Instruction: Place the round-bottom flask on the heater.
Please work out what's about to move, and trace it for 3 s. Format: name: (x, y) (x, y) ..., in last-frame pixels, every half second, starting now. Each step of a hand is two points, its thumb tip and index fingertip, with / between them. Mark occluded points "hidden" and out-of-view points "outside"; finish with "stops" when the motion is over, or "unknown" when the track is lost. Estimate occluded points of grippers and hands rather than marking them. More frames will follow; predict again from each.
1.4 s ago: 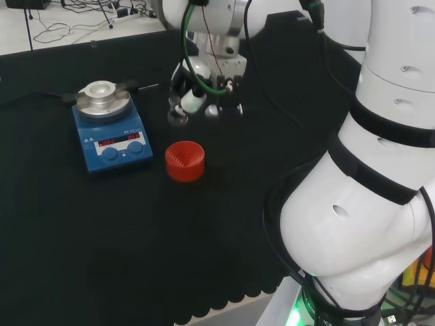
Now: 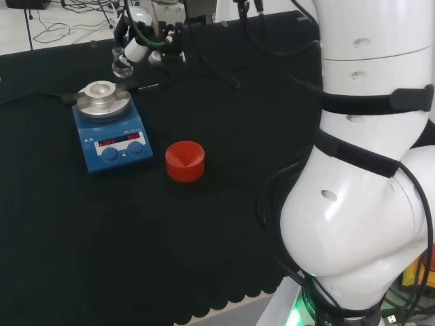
clear glass round-bottom flask: (122, 65) (105, 70) (97, 74) (97, 77) (98, 80) (99, 82) (100, 84)
white and black robot hand: (122, 59)/(118, 49) (105, 64)/(101, 54) (97, 67)/(93, 58) (97, 70)/(94, 60) (98, 72)/(94, 63) (98, 75)/(95, 65) (99, 74)/(97, 60)

